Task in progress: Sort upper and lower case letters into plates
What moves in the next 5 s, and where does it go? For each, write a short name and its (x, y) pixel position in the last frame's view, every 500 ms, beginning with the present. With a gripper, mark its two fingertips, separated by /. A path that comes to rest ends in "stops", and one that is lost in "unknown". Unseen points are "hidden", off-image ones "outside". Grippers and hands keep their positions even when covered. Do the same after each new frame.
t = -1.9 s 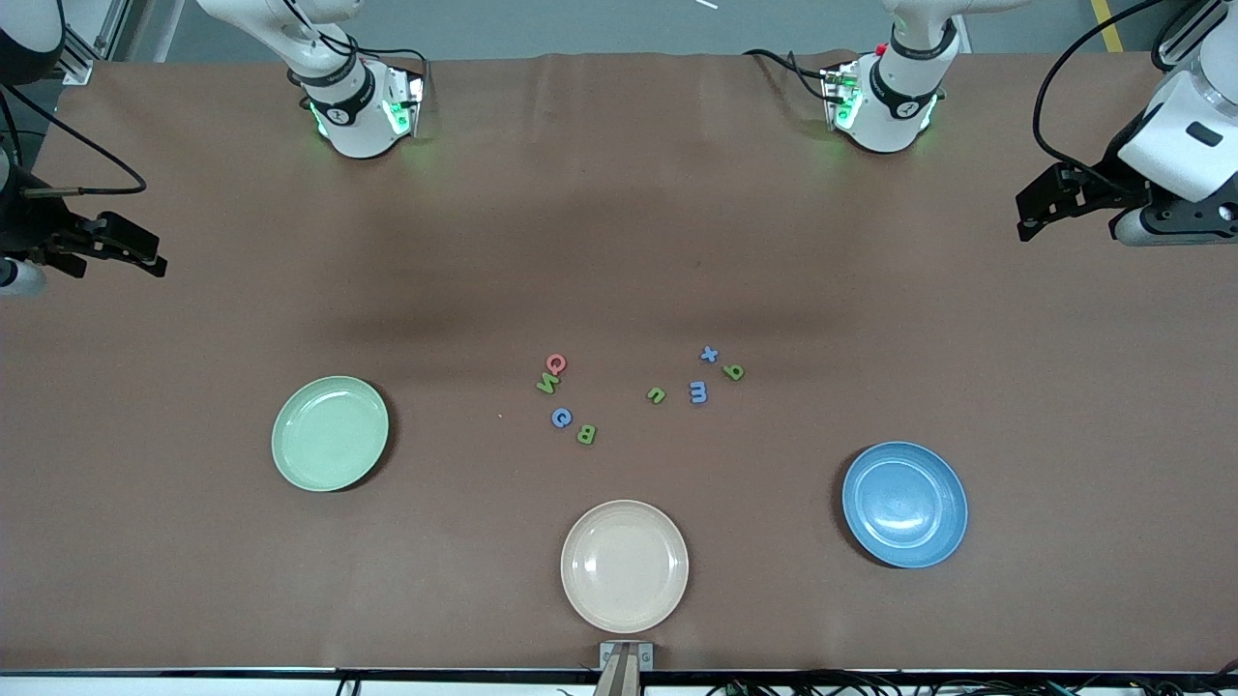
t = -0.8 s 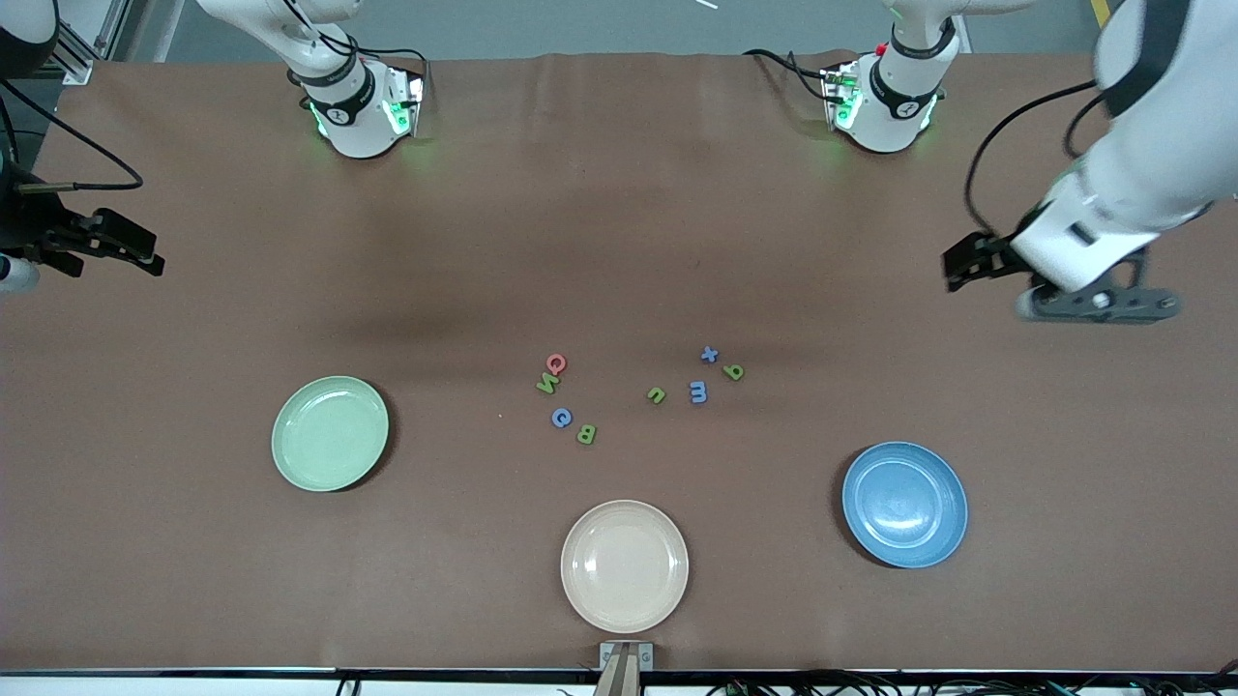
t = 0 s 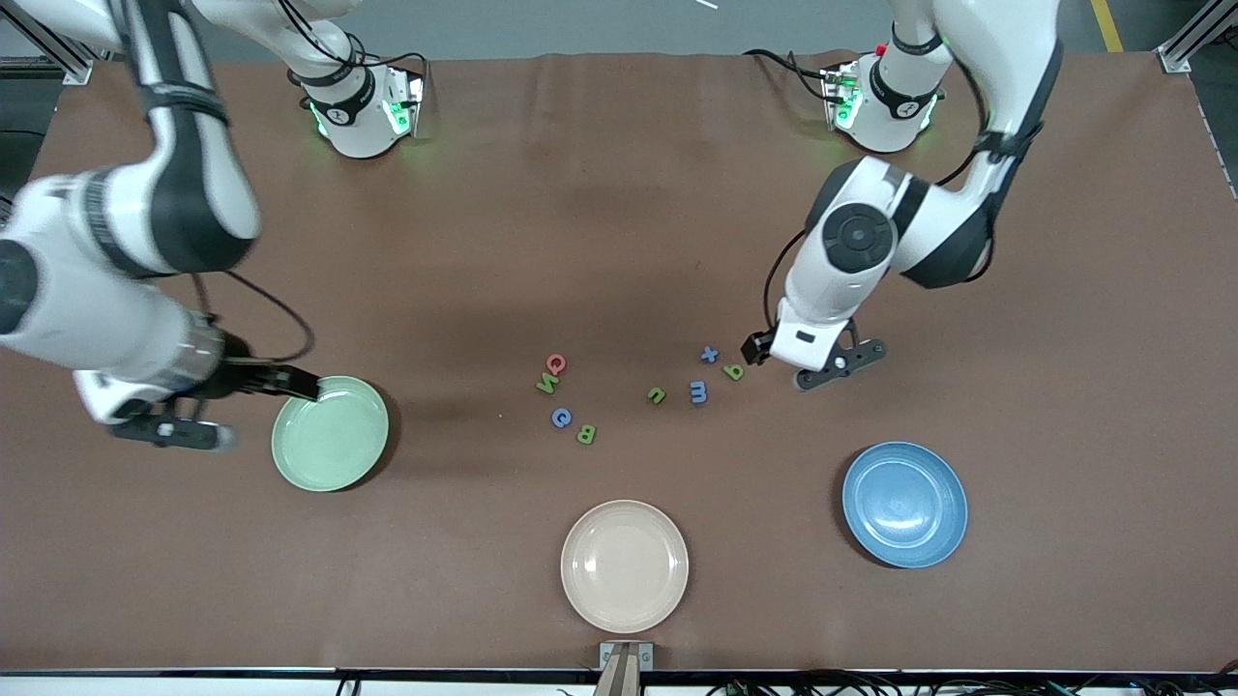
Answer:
green letter B: (586, 433) (586, 433) (586, 433) (586, 433) (586, 433) (586, 435) (586, 437) hidden hidden (358, 416) hidden
green letter p: (733, 371) hidden hidden hidden hidden hidden hidden hidden hidden (934, 495) (934, 495)
robot's left gripper: (760, 359)/(810, 337) (731, 380)/(769, 355) (719, 377)/(746, 357) (725, 374)/(741, 362) (739, 387)/(750, 379) (815, 450)/(828, 442) (914, 474)/(928, 468) (936, 486)/(955, 478) (881, 492)/(929, 471) (796, 450)/(845, 432) (704, 408)/(745, 399)
robot's right gripper: (259, 387)/(319, 395) (481, 402)/(530, 419) (533, 403)/(570, 418) (561, 420)/(596, 438) (567, 429)/(598, 446) (574, 426)/(603, 442) (580, 433)/(593, 440) (500, 452)/(515, 457) (358, 439)/(374, 440) (346, 414)/(363, 415) (348, 422)/(398, 428)

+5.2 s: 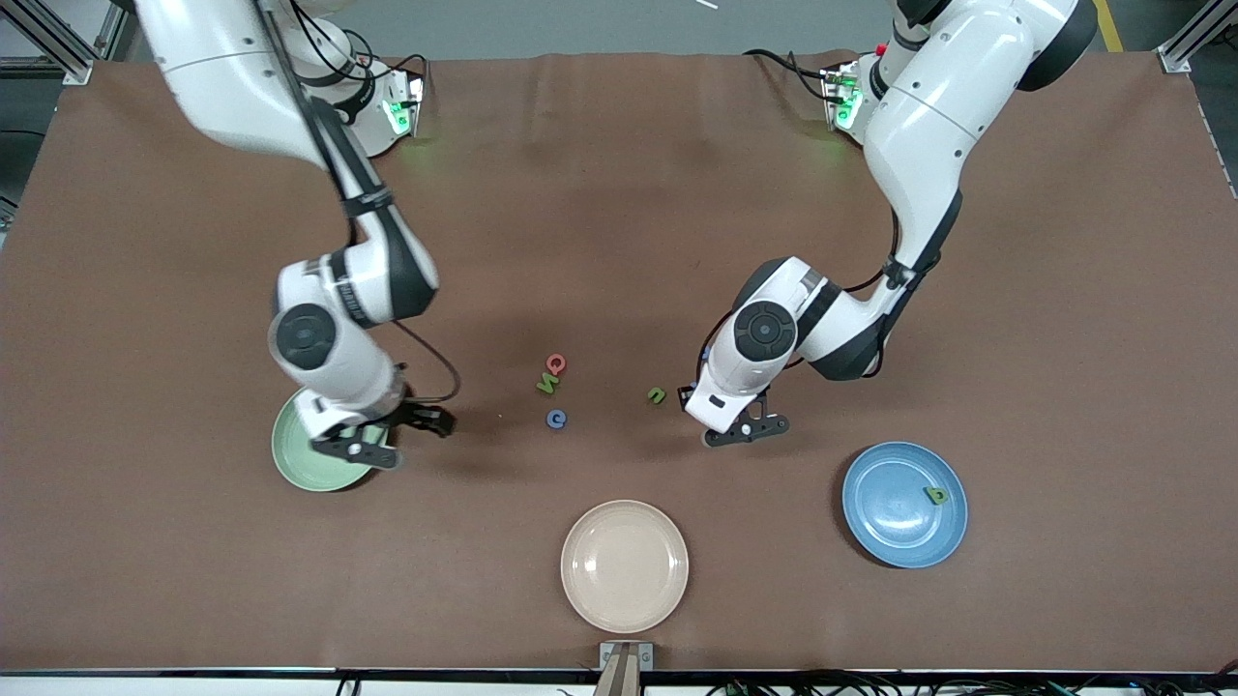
blue letter G: (557, 418) (557, 418) hidden (556, 420) hidden hidden hidden hidden hidden (329, 420) (329, 420)
robot's left gripper: (697, 406)/(733, 398) (689, 401)/(721, 395) (691, 394)/(712, 390) (707, 406)/(721, 404) (815, 462)/(830, 463) (888, 477)/(904, 480) (887, 475)/(929, 482) (822, 438)/(876, 440) (747, 382)/(797, 370) (715, 364)/(753, 339) (705, 364)/(731, 338)
robot's right gripper: (389, 420)/(440, 431) (504, 417)/(548, 436) (540, 411)/(577, 427) (548, 413)/(573, 423) (547, 416)/(564, 423) (415, 433)/(434, 437) (309, 426)/(328, 427) (308, 419)/(337, 419) (349, 415)/(401, 425) (490, 391)/(535, 409) (523, 384)/(556, 398)

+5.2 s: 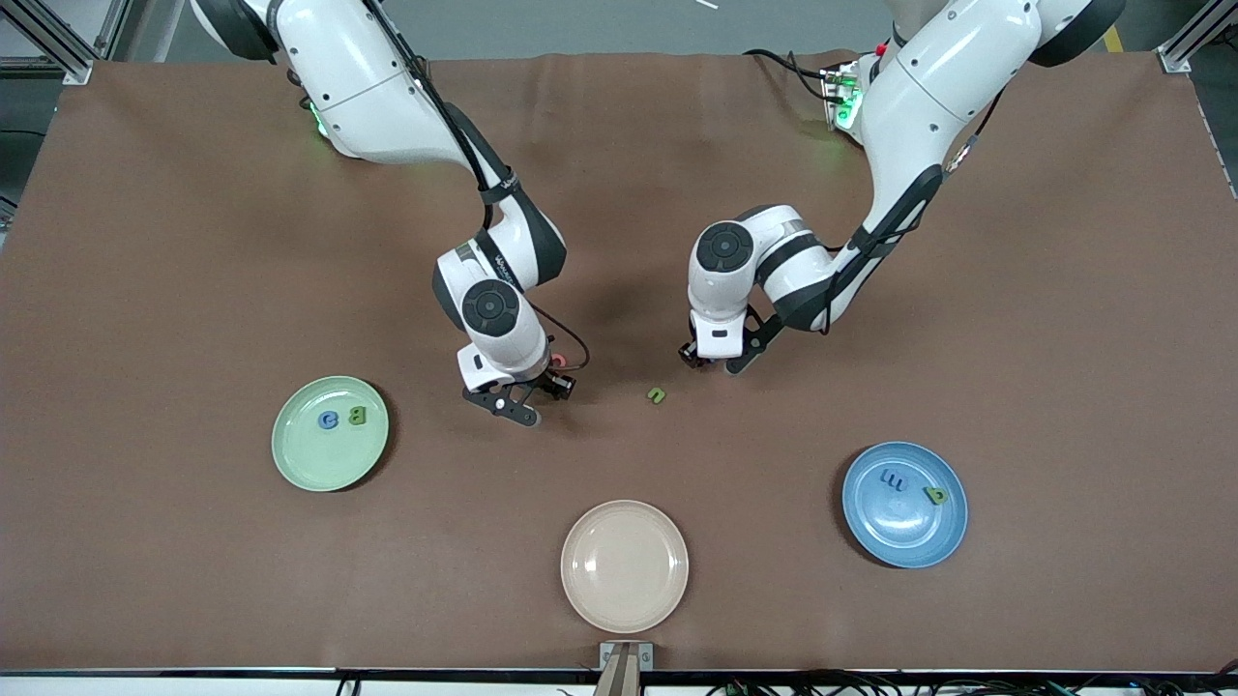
green letter N: hidden hidden (526, 396) hidden hidden hidden (327, 456) stops
robot's left gripper: (701, 359)/(723, 336) (706, 357)/(715, 347) (732, 400)/(743, 391) (838, 463)/(851, 456) (876, 489)/(891, 488) (861, 505)/(898, 503) (783, 478)/(835, 468) (681, 430)/(727, 409) (647, 402)/(686, 373) (650, 399)/(680, 374) (653, 401)/(673, 384)
robot's right gripper: (530, 382)/(558, 393) (536, 381)/(552, 387) (486, 406)/(503, 412) (340, 441)/(359, 442) (304, 451)/(323, 451) (308, 456)/(330, 455) (356, 441)/(404, 448) (511, 387)/(560, 395) (525, 368)/(569, 373) (540, 360)/(576, 364) (546, 363)/(564, 365)

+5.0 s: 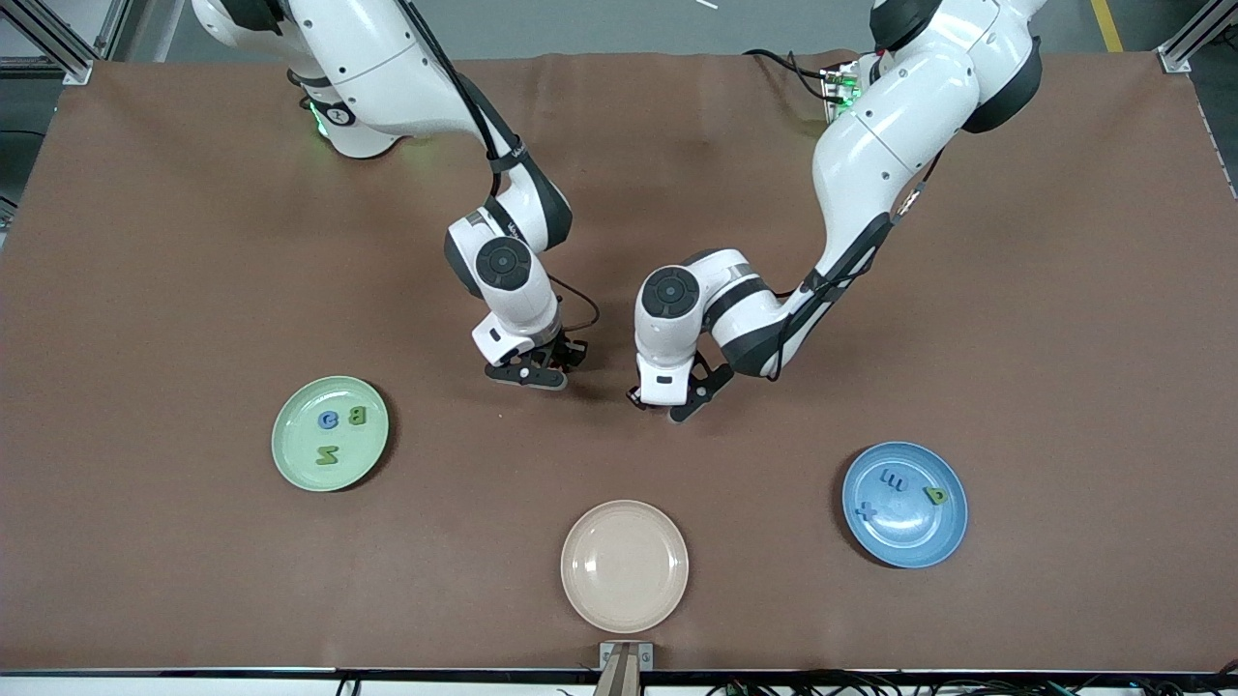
red letter Q: hidden (429, 418) (336, 442) (342, 447) stops
robot's left gripper: (653, 401)/(672, 384) (667, 414)/(678, 404) (774, 480)/(787, 471) (888, 502)/(903, 496) (914, 501)/(930, 497) (889, 504)/(920, 496) (899, 511)/(955, 498) (967, 467)/(1037, 452) (1005, 372)/(1085, 360) (1032, 287)/(1115, 278) (1017, 247)/(1099, 238)
robot's right gripper: (546, 363)/(564, 366) (433, 408)/(452, 409) (317, 436)/(337, 434) (336, 442)/(356, 440) (309, 454)/(361, 447) (244, 414)/(301, 409) (145, 367)/(212, 366) (103, 369)/(171, 371) (119, 360)/(186, 360) (105, 336)/(173, 335) (109, 311)/(178, 310)

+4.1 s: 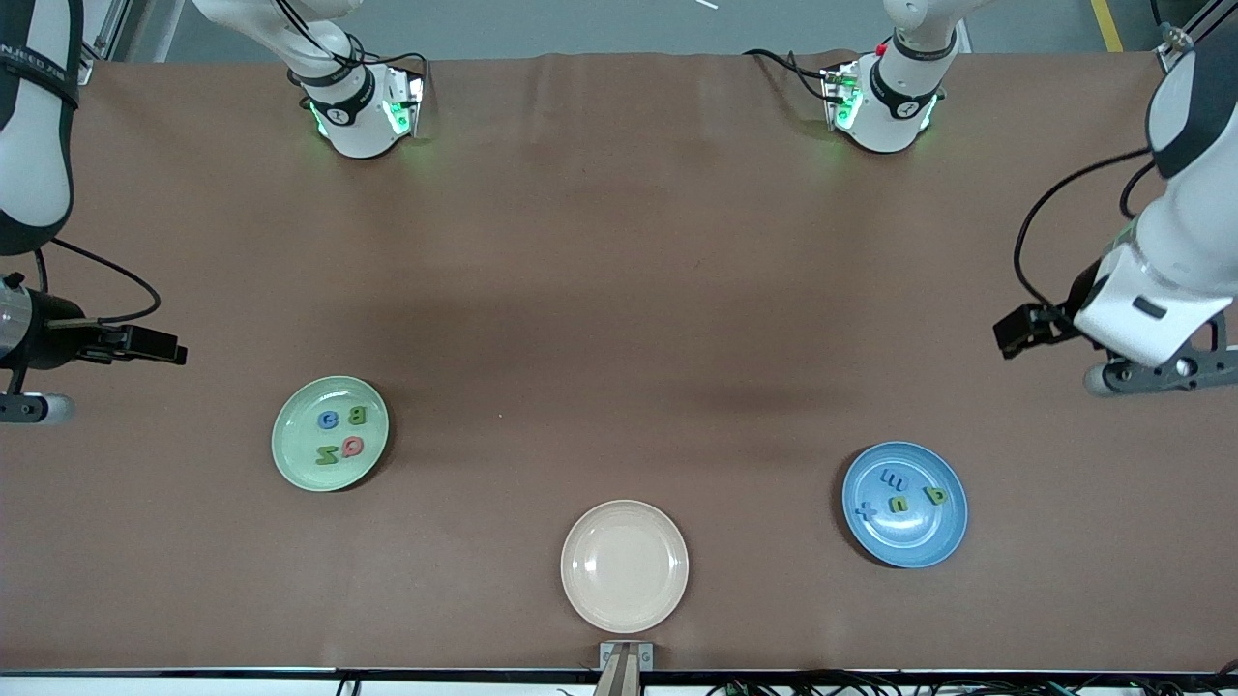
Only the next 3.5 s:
robot's left gripper: (1008, 351)/(1091, 341) (1032, 275)/(1114, 266) (1015, 242)/(1097, 233) (1018, 229)/(1100, 221) (1014, 230)/(1096, 225) (1007, 229)/(1087, 225) (1019, 228)/(1101, 223) (1021, 227)/(1104, 222)
robot's right gripper: (115, 356)/(183, 356) (106, 330)/(175, 329) (106, 305)/(176, 304) (100, 275)/(170, 273) (86, 261)/(160, 260) stops

